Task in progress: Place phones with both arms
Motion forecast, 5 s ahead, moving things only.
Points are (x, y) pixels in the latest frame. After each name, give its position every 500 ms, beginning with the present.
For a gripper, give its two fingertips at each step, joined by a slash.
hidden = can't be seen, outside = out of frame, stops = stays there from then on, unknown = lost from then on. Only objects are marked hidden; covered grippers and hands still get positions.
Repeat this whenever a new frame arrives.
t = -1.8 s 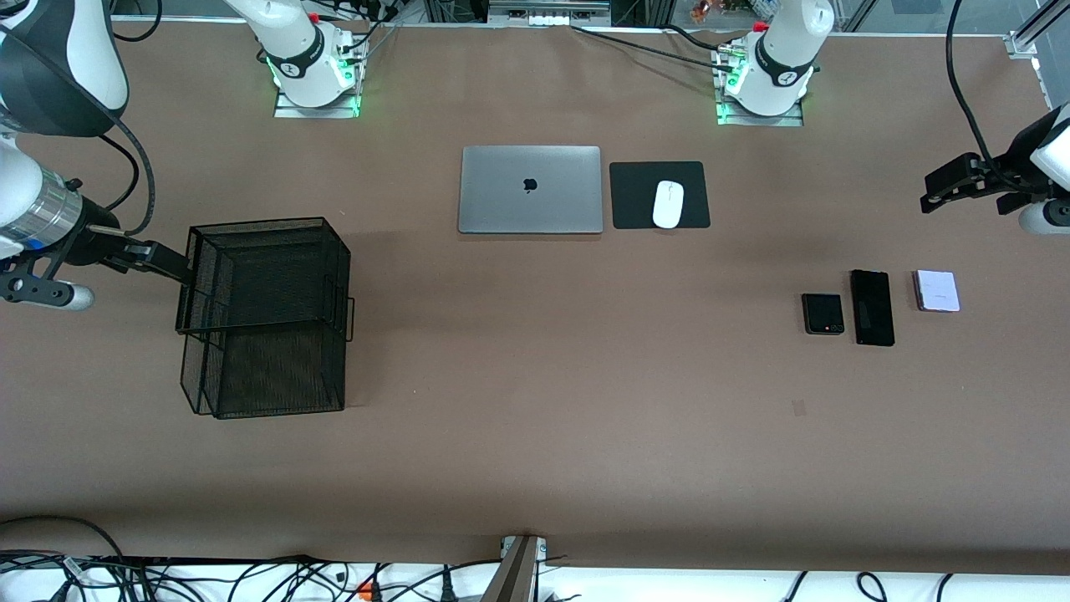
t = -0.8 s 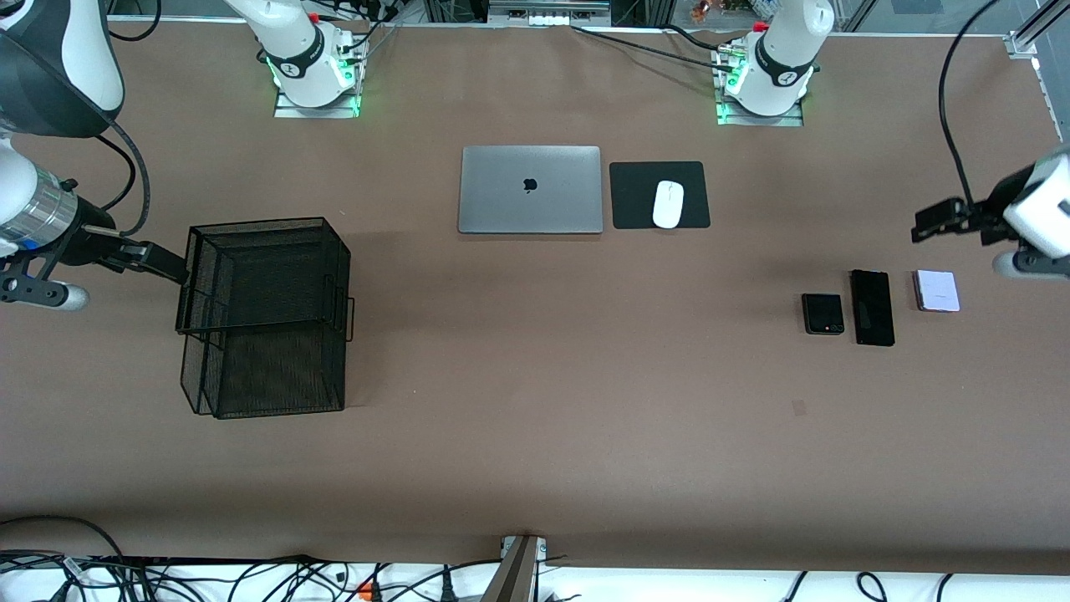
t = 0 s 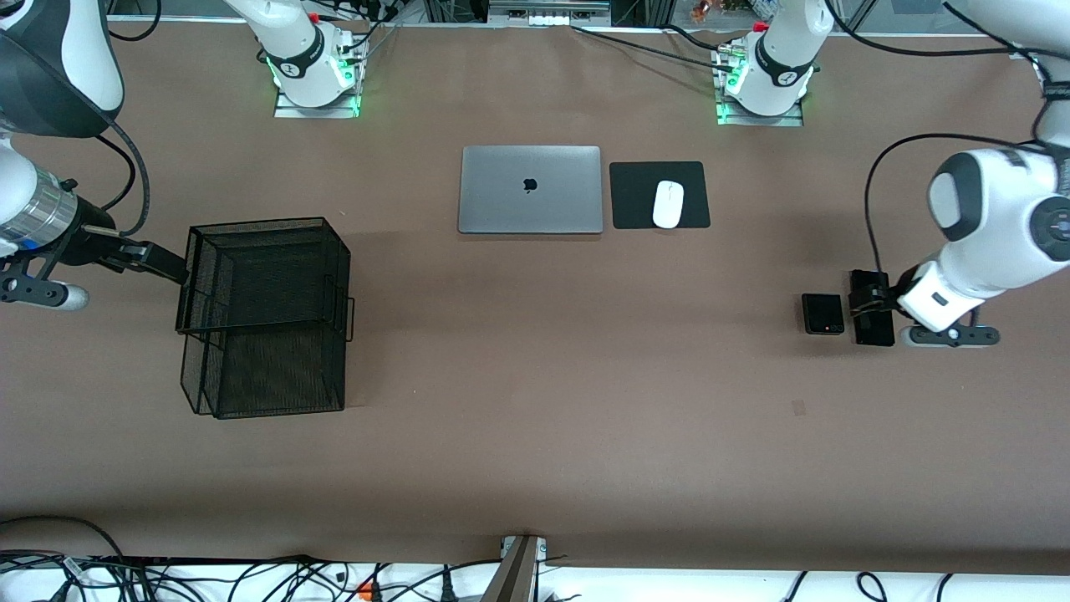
small square black folded phone: (823, 313) (823, 313) (823, 313) (823, 313) (822, 315) (796, 316) (715, 317) (622, 314) (552, 308) hidden (540, 321)
robot's left gripper: (853, 311)/(903, 312) (821, 318)/(866, 319) (807, 321)/(850, 321) (802, 323)/(842, 322) (806, 324)/(841, 323) (800, 330)/(835, 327) (731, 341)/(767, 336) (607, 322)/(643, 317) (528, 317)/(564, 312) (523, 331)/(558, 324) (528, 345)/(572, 335)

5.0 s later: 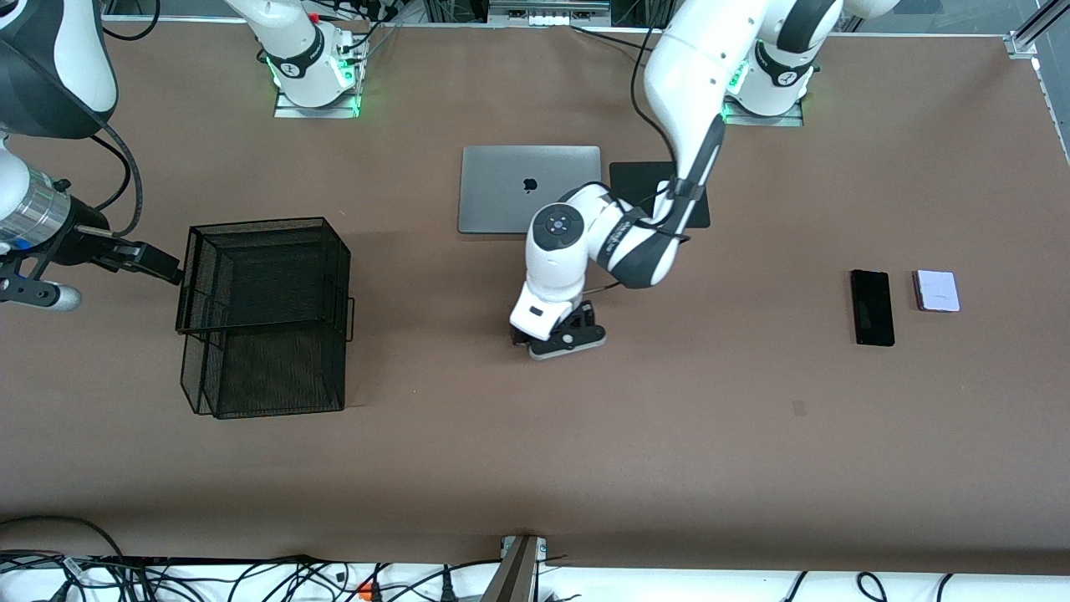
small square black folded phone: (540, 321) (540, 321) (540, 321) (540, 321) (540, 321) (540, 321) (540, 321) (540, 321) (521, 332) (402, 334) (267, 315)
robot's left gripper: (528, 345)/(571, 335) (587, 338)/(633, 330) (688, 325)/(736, 324) (784, 313)/(833, 318) (860, 313)/(908, 321) (868, 306)/(914, 310) (857, 308)/(900, 311) (853, 310)/(894, 313) (856, 313)/(891, 315) (858, 315)/(892, 316) (862, 319)/(896, 321)
robot's right gripper: (121, 267)/(177, 279) (170, 251)/(226, 258) (333, 271)/(387, 269) (451, 298)/(501, 293) (493, 309)/(538, 302) (512, 314)/(554, 307) (517, 319)/(559, 312) (516, 322)/(558, 313) (517, 326)/(551, 320) (380, 346)/(424, 349) (226, 308)/(273, 311)

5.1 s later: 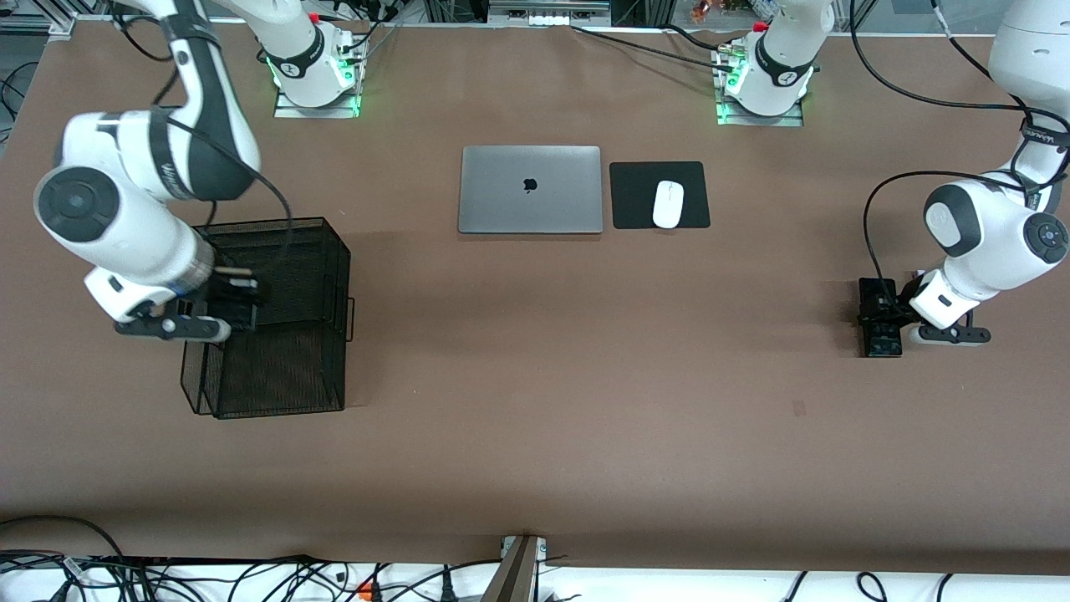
long black smartphone: (879, 318) (824, 334) (715, 328) (613, 318) (554, 315) (535, 312) stops
robot's left gripper: (862, 322)/(895, 324) (804, 339)/(839, 339) (695, 334)/(729, 330) (587, 322)/(622, 315) (534, 323)/(570, 319) (515, 314)/(550, 313) (509, 314)/(552, 314) (538, 340)/(585, 335) (634, 336)/(682, 334) (756, 319)/(806, 325) (867, 311)/(919, 319)
robot's right gripper: (208, 296)/(254, 299) (198, 279)/(240, 280) (200, 280)/(242, 281) (204, 283)/(244, 285) (196, 283)/(245, 285) (182, 288)/(233, 291) (163, 282)/(218, 285) (181, 282)/(234, 285) (345, 278)/(396, 283) (484, 304)/(531, 307) (506, 315)/(549, 317)

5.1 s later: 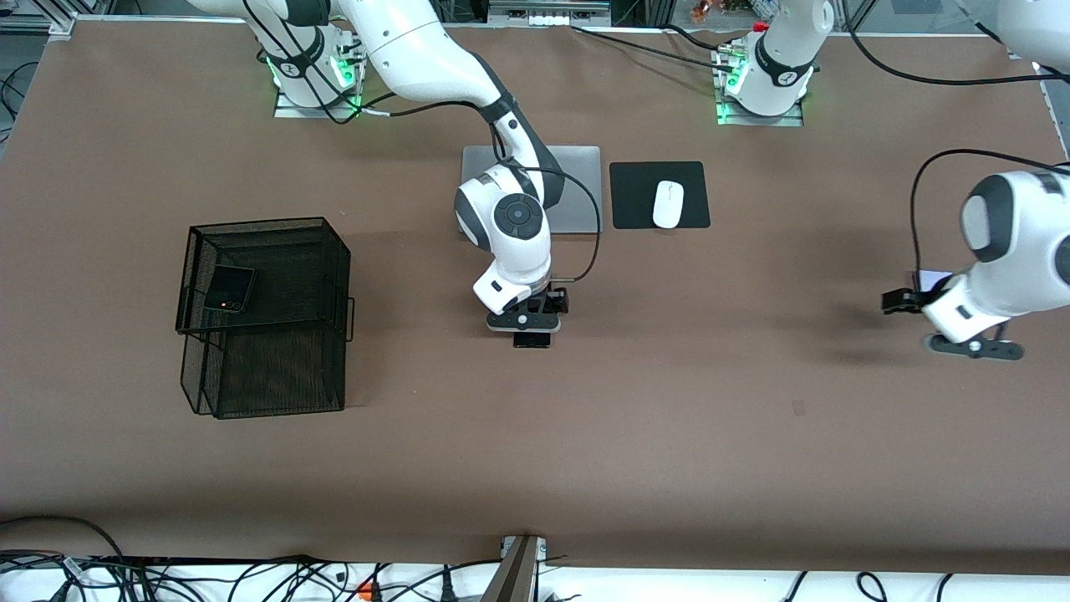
long black smartphone: (532, 309) (532, 309) (532, 310) (525, 313) (483, 320) (372, 324) (291, 296) (279, 287) (280, 282) stops
lavender folded phone: (936, 291) (936, 291) (936, 291) (936, 291) (936, 291) (936, 291) (936, 291) (936, 296) (935, 303) (889, 314) (823, 324)
robot's left gripper: (887, 309)/(939, 315) (936, 298)/(988, 305) (924, 293)/(971, 298) (924, 290)/(968, 293) (919, 292)/(962, 294) (918, 293)/(960, 294) (914, 293)/(956, 294) (917, 295)/(952, 295) (922, 296)/(958, 297) (871, 318)/(906, 319) (761, 323)/(798, 323)
robot's right gripper: (507, 315)/(550, 317) (511, 311)/(554, 311) (518, 311)/(552, 311) (514, 314)/(549, 314) (485, 318)/(521, 319) (346, 324)/(391, 323) (258, 291)/(301, 289) (263, 269)/(301, 268) (258, 275)/(296, 276) stops

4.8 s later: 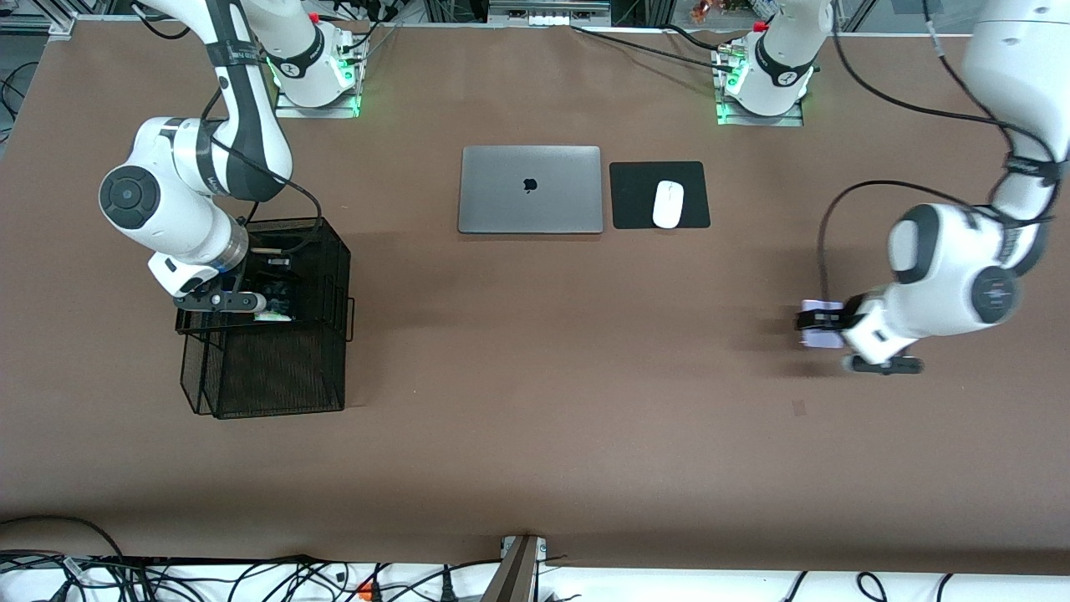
lavender folded phone: (823, 324) hidden hidden hidden (530, 311) hidden (530, 311) stops
robot's left gripper: (795, 325)/(832, 326) (680, 319)/(718, 315) (573, 312)/(611, 307) (513, 310)/(549, 306) (510, 315)/(546, 310) (512, 332)/(555, 324) (595, 361)/(641, 345) (713, 342)/(765, 332) (836, 289)/(899, 289) (902, 226)/(970, 230) (914, 191)/(984, 196)
robot's right gripper: (254, 277)/(297, 279) (247, 279)/(296, 280) (218, 271)/(270, 274) (188, 272)/(239, 279) (187, 273)/(239, 280) (189, 272)/(241, 279) (255, 267)/(308, 273) (433, 280)/(483, 281) (495, 302)/(539, 302) (506, 306)/(549, 304) (508, 308)/(550, 305)

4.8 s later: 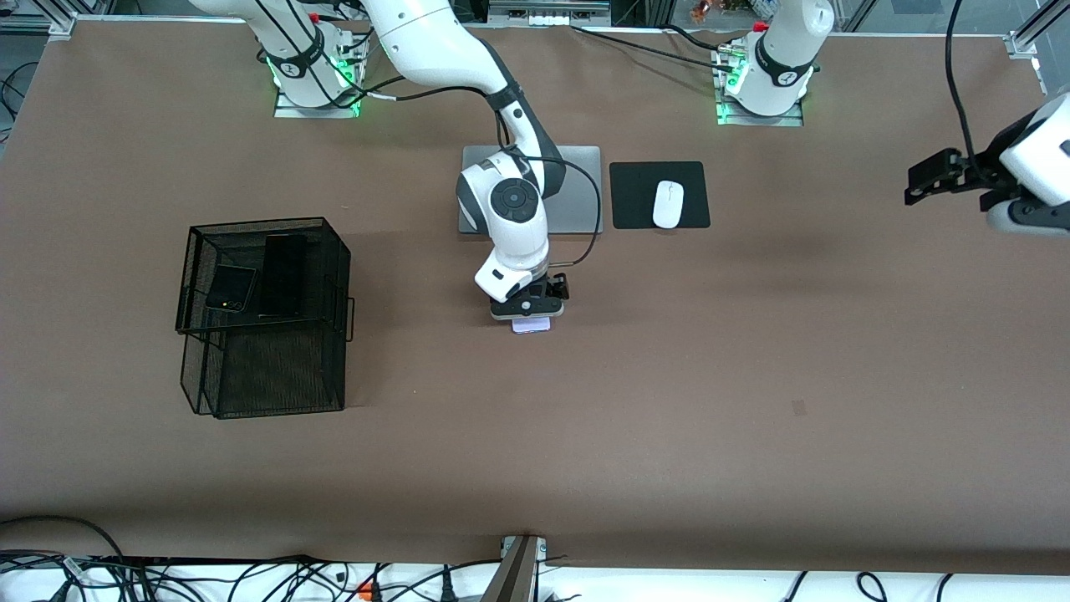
lavender folded phone: (530, 311) (525, 313) (484, 328) (442, 344) (332, 352) (259, 360) (254, 363) (260, 360) (264, 354) stops
robot's right gripper: (509, 307)/(552, 305) (505, 310)/(548, 306) (510, 311)/(548, 307) (464, 330)/(503, 331) (287, 338)/(335, 343) (219, 357)/(267, 356) (240, 359)/(281, 355) (241, 356)/(282, 353) (245, 349)/(284, 347) (240, 354)/(285, 352) (172, 301)/(217, 299)

